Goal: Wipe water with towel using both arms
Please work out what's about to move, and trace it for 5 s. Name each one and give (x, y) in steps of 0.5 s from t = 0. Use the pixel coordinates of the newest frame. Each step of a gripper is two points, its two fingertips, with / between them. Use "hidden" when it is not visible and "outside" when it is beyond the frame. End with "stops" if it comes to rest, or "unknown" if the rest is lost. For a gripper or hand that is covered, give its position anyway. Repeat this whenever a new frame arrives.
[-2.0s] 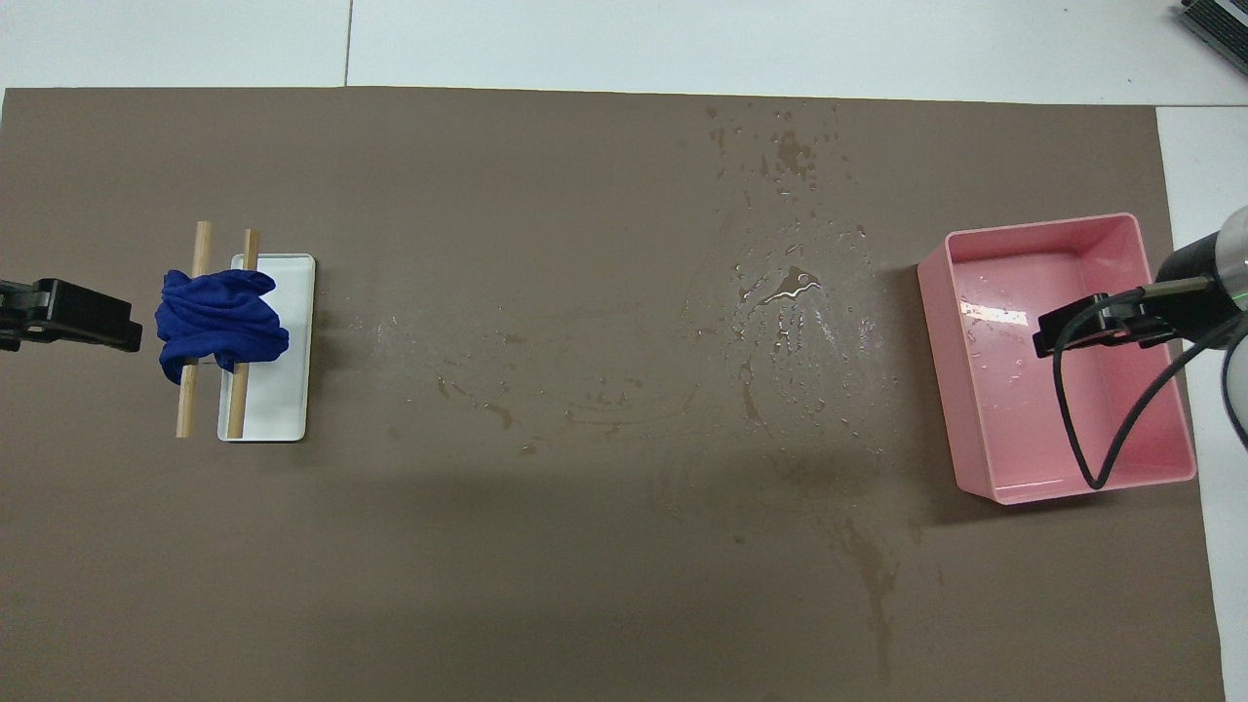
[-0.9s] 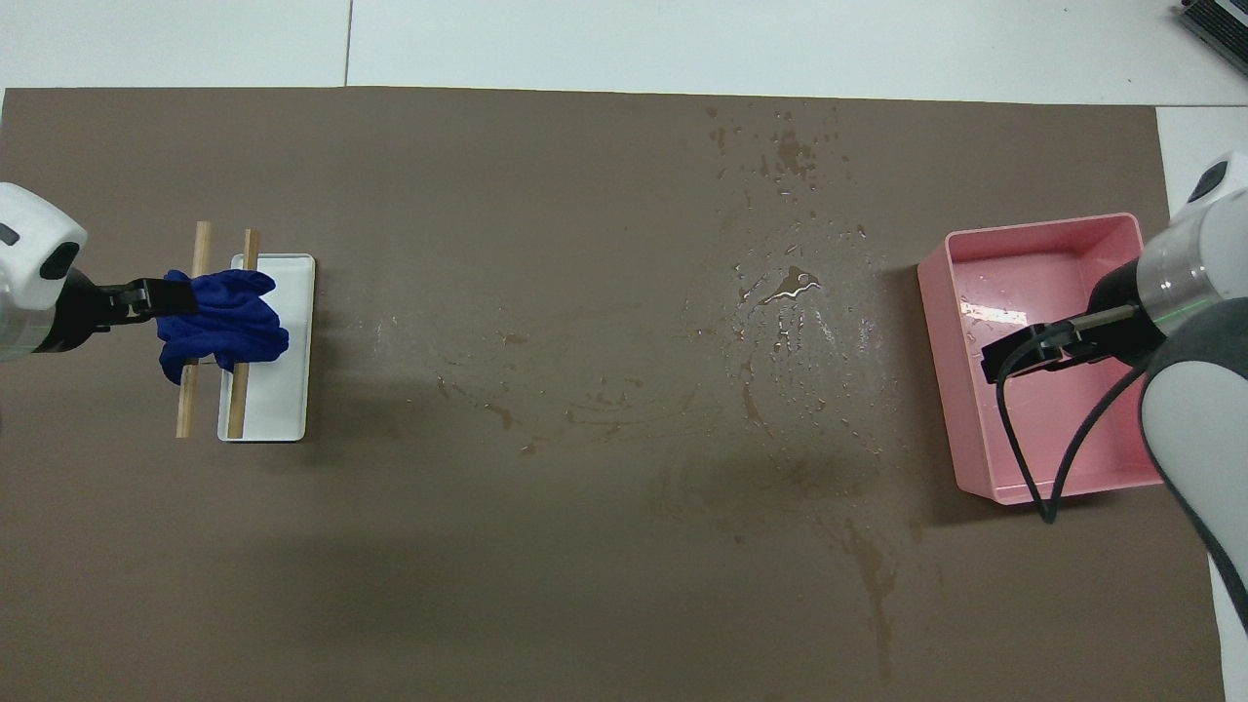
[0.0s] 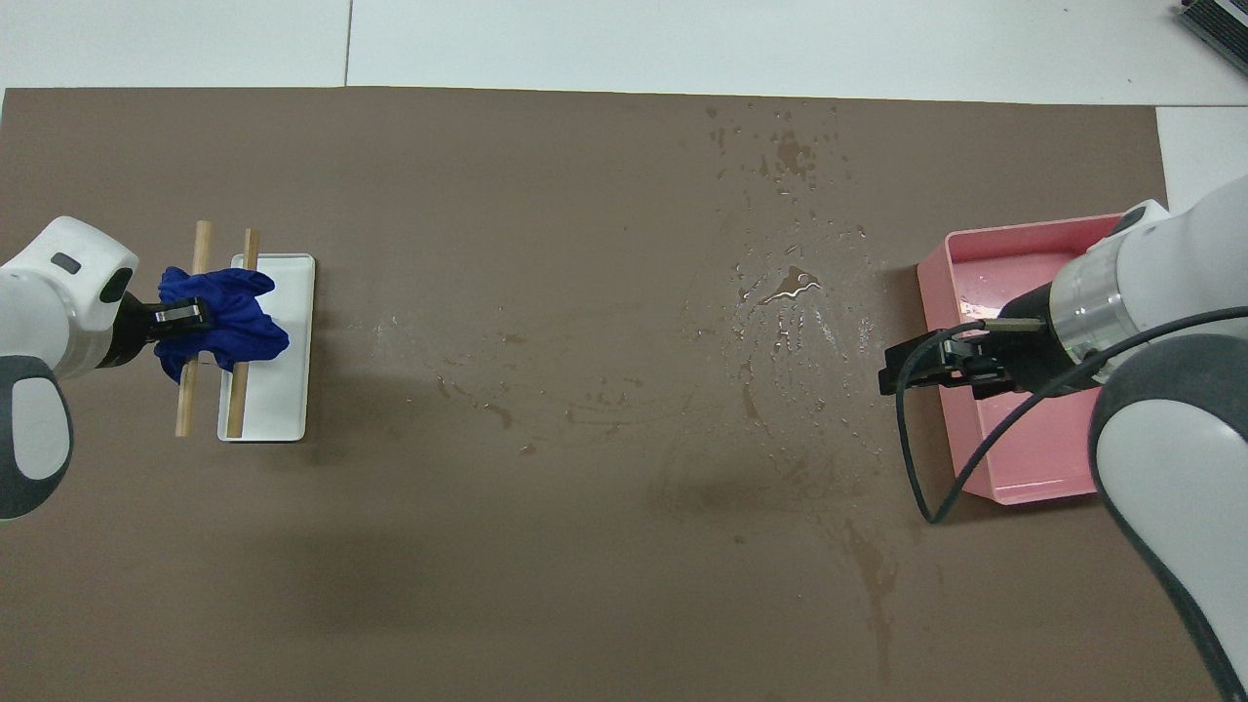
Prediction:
blue towel: (218, 320) (211, 318) (239, 289) (325, 282) (507, 311) (608, 348) (627, 366) (643, 364) (653, 364) (654, 367) (663, 381)
robot's left gripper: (206, 317)/(172, 325) (192, 312)/(169, 318) (194, 277)/(181, 286) (325, 269)/(321, 289) (500, 290)/(504, 312) (617, 343)/(620, 365) (598, 357)/(601, 378) (638, 354)/(641, 375) (644, 351)/(648, 372) (649, 350)/(653, 371) (652, 348)/(659, 385)
robot's right gripper: (973, 388)/(887, 383) (898, 397)/(826, 358) (855, 402)/(795, 338) (845, 403)/(790, 333) (761, 397)/(733, 308) (670, 433)/(646, 351) (692, 402)/(673, 314) (654, 399)/(642, 308) (651, 386)/(641, 311) (643, 363)/(639, 338) (645, 369)/(639, 350)

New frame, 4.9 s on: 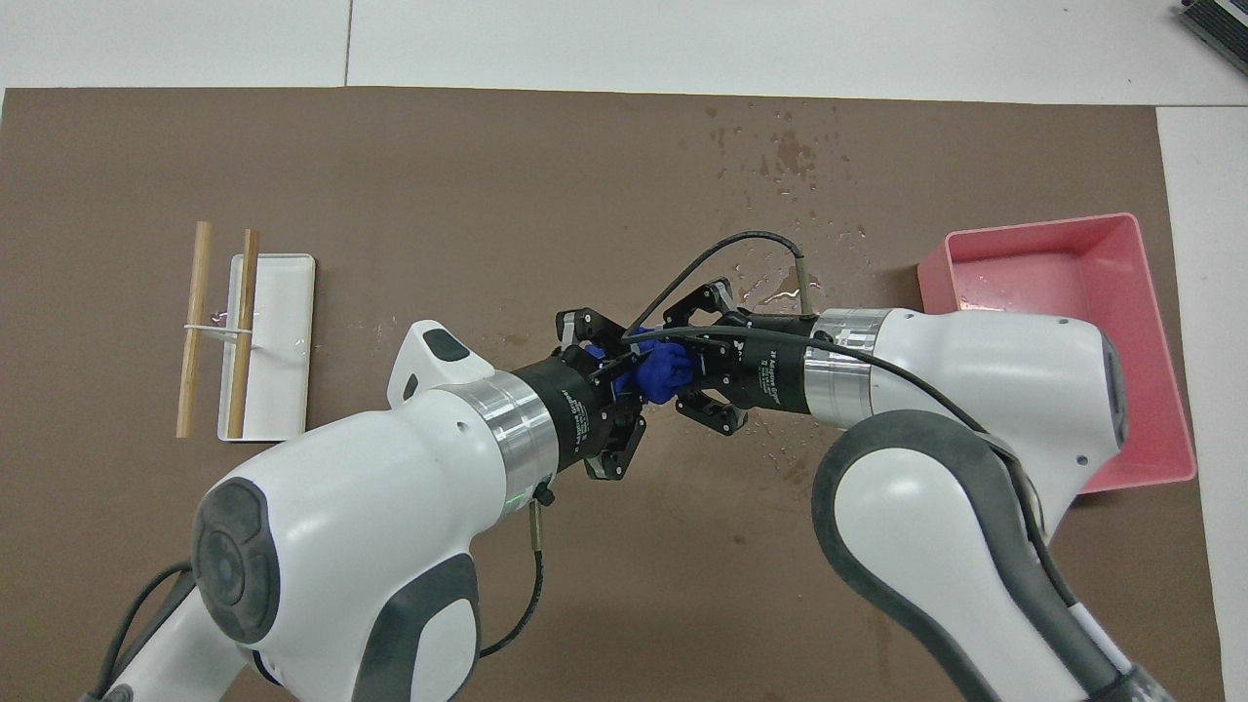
blue towel: (655, 369) (696, 409) (755, 402) (776, 376) (768, 323) (790, 254) (786, 264) (790, 319) (769, 397) (743, 449) (717, 417)
robot's left gripper: (650, 351)/(655, 373) (635, 330)/(637, 428) (471, 277)/(432, 367) (370, 242)/(292, 307) (215, 313)/(104, 329) (204, 364)/(93, 357) (180, 359)/(67, 354) stops
robot's right gripper: (643, 362)/(640, 341) (691, 401)/(675, 392) (745, 404)/(727, 405) (779, 357)/(763, 361) (767, 290)/(753, 297) (800, 212)/(788, 224) (791, 256)/(780, 266) (817, 321)/(805, 330) (818, 393)/(806, 397) (723, 447)/(709, 448) (697, 396)/(683, 399)

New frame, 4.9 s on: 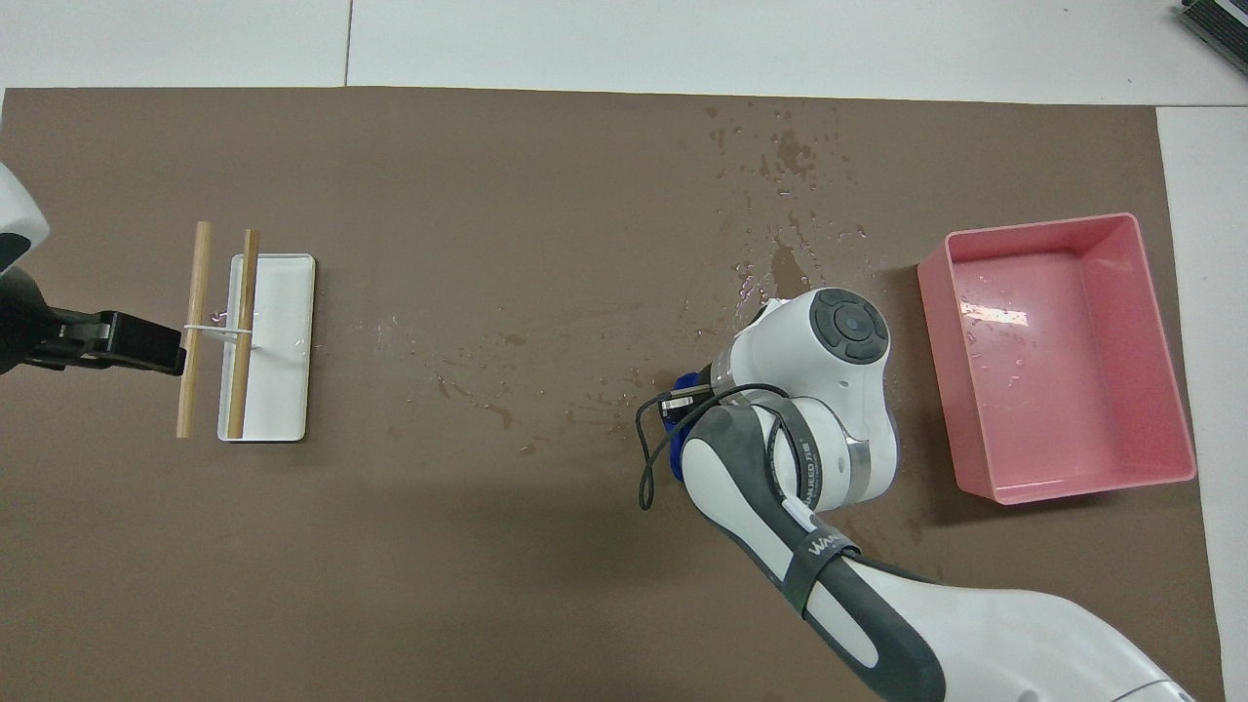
blue towel: (712, 427) (737, 381) (797, 312) (821, 261) (787, 254) (741, 276) (682, 292) (647, 297) (687, 277) (755, 245) (835, 219)
robot's right gripper: (691, 415)/(676, 417) (759, 324)/(747, 331) (826, 260)/(817, 273) (851, 207)/(844, 223) (788, 229)/(778, 242) (721, 276)/(707, 279) (656, 288)/(643, 282) (627, 270)/(615, 262) (694, 240)/(680, 241) (775, 215)/(762, 224) (845, 195)/(835, 208)

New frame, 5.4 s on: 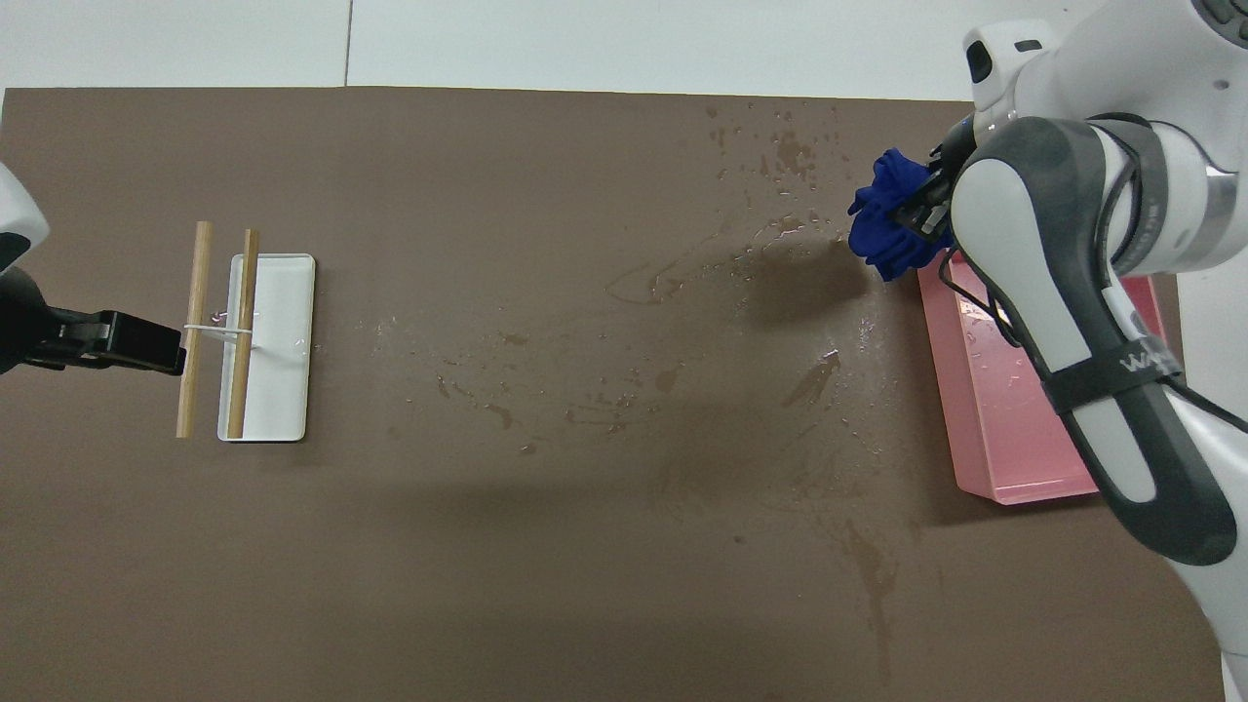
blue towel: (897, 215) (1042, 249) (1115, 264) (1082, 305) (1028, 350) (1002, 359) stops
robot's right gripper: (902, 200)/(893, 215) (1053, 227)/(1043, 248) (1177, 247)/(1168, 268) (1141, 287)/(1133, 306) (1166, 257)/(1132, 340) (1151, 298)/(1092, 372) (1078, 349)/(984, 380) (1048, 349)/(955, 367) (1068, 338)/(972, 356) (1068, 334)/(972, 351) (1095, 332)/(997, 341)

